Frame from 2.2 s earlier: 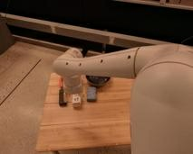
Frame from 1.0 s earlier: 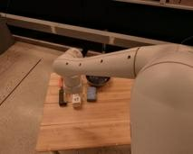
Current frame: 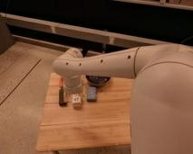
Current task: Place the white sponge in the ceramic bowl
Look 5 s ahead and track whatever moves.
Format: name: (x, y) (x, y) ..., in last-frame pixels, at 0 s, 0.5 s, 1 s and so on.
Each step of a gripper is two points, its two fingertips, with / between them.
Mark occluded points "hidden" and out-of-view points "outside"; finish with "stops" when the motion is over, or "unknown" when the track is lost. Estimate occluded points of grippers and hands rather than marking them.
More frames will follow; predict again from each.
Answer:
robot's right gripper: (69, 100)/(87, 98) (69, 100)/(87, 98) (64, 91)/(83, 88) (62, 86)/(81, 81) (72, 84)/(90, 81) (79, 82)/(97, 81) (81, 82)/(99, 82) (86, 82)/(102, 83) (88, 84)/(103, 87) (88, 84)/(104, 87) (87, 92)/(102, 95)

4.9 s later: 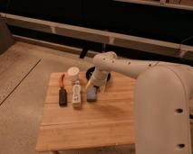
gray-blue sponge: (92, 94) (92, 94) (91, 94) (90, 94) (92, 92) (93, 89) (96, 86) (100, 81) (103, 76) (101, 77) (101, 77)
robot's right gripper: (88, 90)/(103, 93) (89, 96)/(104, 99) (89, 94)/(103, 96) (90, 95)/(97, 96) (93, 93)/(95, 93) (94, 88)/(95, 88) (94, 88)/(95, 88) (101, 81)/(103, 81) (104, 75)/(105, 75) (101, 76)/(102, 76) (97, 76)/(105, 76)

